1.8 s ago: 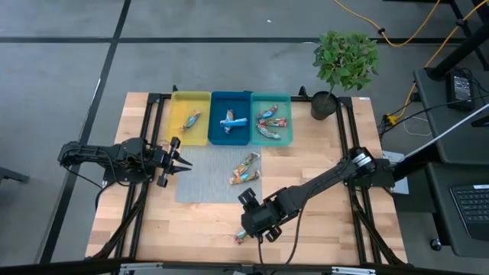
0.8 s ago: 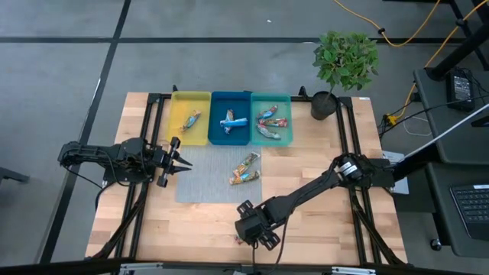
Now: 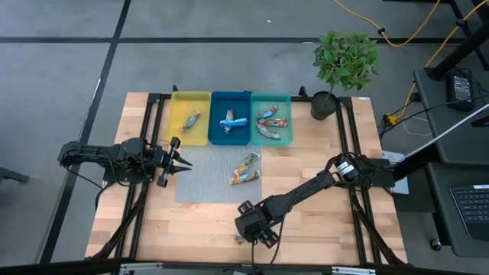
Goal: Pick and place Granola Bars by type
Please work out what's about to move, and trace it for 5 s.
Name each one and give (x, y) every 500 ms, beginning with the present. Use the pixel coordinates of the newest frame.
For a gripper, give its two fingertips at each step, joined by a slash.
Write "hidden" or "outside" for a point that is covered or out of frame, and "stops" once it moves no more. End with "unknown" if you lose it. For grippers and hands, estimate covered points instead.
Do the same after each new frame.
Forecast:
red and blue granola bar: (244, 234) (245, 233) (246, 232) (243, 228) hidden hidden hidden (259, 112) (266, 102) (271, 106) (274, 109)
robot's right gripper: (257, 236)/(248, 224) (254, 233)/(249, 226) (256, 227)/(255, 225) (252, 226)/(251, 224) (251, 213)/(250, 211) (253, 193)/(252, 191) (258, 151)/(258, 149) (266, 118)/(267, 117) (270, 99)/(271, 97) stops

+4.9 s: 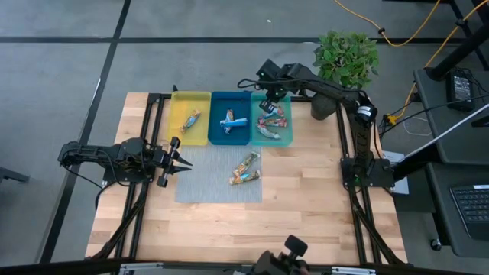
orange and blue granola bar: (244, 178) (244, 178) (244, 178) (244, 178) (244, 178) (244, 178) (244, 178) (243, 178) (243, 178) (240, 174) (228, 169)
robot's right gripper: (271, 97)/(271, 97) (265, 111)/(265, 110) (260, 139)/(260, 138) (260, 170)/(259, 168) (256, 180)/(254, 174) (252, 183)/(249, 172) (253, 185)/(250, 174) (248, 180)/(247, 174) (248, 177)/(248, 175) (248, 174)/(248, 172) (238, 168)/(238, 166)

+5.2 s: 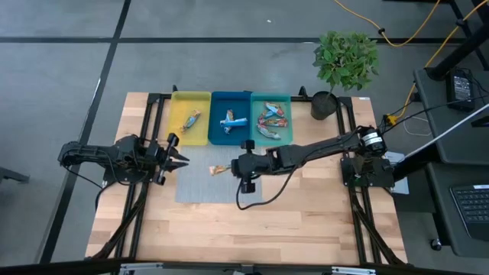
orange and blue granola bar: (222, 168) (215, 164) (210, 160) (204, 155) (202, 154) (200, 151) (200, 147) (196, 140) (191, 132) hidden hidden
robot's left gripper: (190, 161)/(189, 164) (190, 161)/(189, 164) (192, 154)/(189, 166) (193, 144)/(191, 160) (206, 142)/(204, 159) (210, 145)/(210, 157) (209, 147)/(209, 148) (206, 140)/(206, 141) (196, 129)/(196, 129) (190, 106)/(190, 107) (190, 90)/(190, 90)
robot's right gripper: (233, 167)/(233, 166) (225, 163)/(225, 162) (216, 160)/(216, 159) (213, 154)/(213, 153) (210, 152)/(210, 151) (209, 151)/(209, 151) (210, 155)/(210, 149) (228, 155)/(227, 150) (250, 171)/(250, 167) stops

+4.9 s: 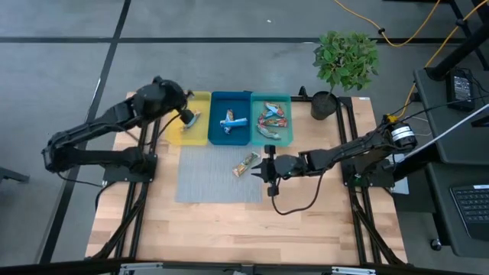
robot's left gripper: (190, 91)/(190, 91) (187, 87)/(187, 87) (187, 92)/(188, 93) (187, 101)/(188, 101) (187, 104)/(188, 104) (186, 103)/(189, 106) (189, 99)/(193, 105) (200, 96)/(204, 103) (203, 94)/(207, 101) (204, 96)/(208, 103) (205, 98)/(209, 105)
robot's right gripper: (252, 174)/(251, 169) (252, 175)/(251, 170) (252, 175)/(251, 170) (252, 175)/(251, 170) (252, 175)/(251, 170) (252, 175)/(251, 170) (254, 180)/(253, 175) (257, 172)/(254, 158) (252, 167)/(248, 154) (250, 170)/(246, 159) (247, 163)/(246, 161)

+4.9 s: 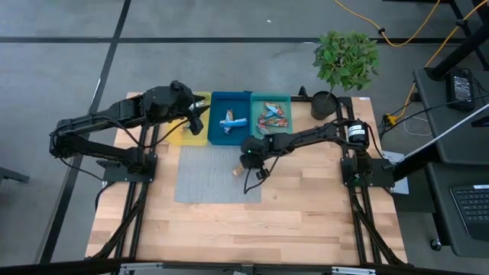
orange and blue granola bar: (245, 164) (244, 169) (242, 173) (245, 157) (259, 144) (263, 141) stops
robot's left gripper: (205, 98)/(209, 105) (205, 98)/(209, 105) (205, 99)/(208, 106) (204, 104)/(207, 111) (215, 114)/(217, 122) (236, 129)/(236, 140) (245, 131)/(245, 148) (251, 135)/(250, 152) (258, 137)/(258, 153) (258, 132)/(259, 144) (260, 135)/(260, 143)
robot's right gripper: (247, 164)/(246, 161) (246, 165)/(245, 163) (246, 172)/(245, 171) (248, 157)/(248, 156) (262, 144)/(262, 142) (264, 142)/(264, 141) (264, 141)/(264, 139) (262, 141)/(262, 139) stops

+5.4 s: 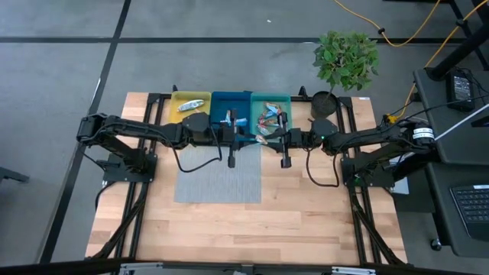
orange and blue granola bar: (263, 140) (263, 140) (252, 134) (224, 122) (204, 102) (190, 98) (185, 106) (185, 112) (185, 116) (183, 117) (180, 117)
robot's left gripper: (260, 139)/(260, 140) (260, 138)/(260, 139) (252, 131)/(252, 131) (225, 118)/(225, 118) (205, 102)/(205, 102) (186, 91)/(186, 91) (184, 97)/(184, 97) (191, 105)/(191, 105) (191, 111)/(192, 111) (189, 109)/(193, 114) (193, 106)/(198, 113)
robot's right gripper: (259, 142)/(259, 139) (259, 143)/(258, 138) (264, 145)/(263, 141) (265, 150)/(265, 146) (265, 153)/(265, 148) (265, 153)/(265, 148) (266, 153)/(265, 149) (267, 155)/(266, 151) (267, 155)/(266, 151) (266, 157)/(266, 152) (264, 159)/(264, 155)

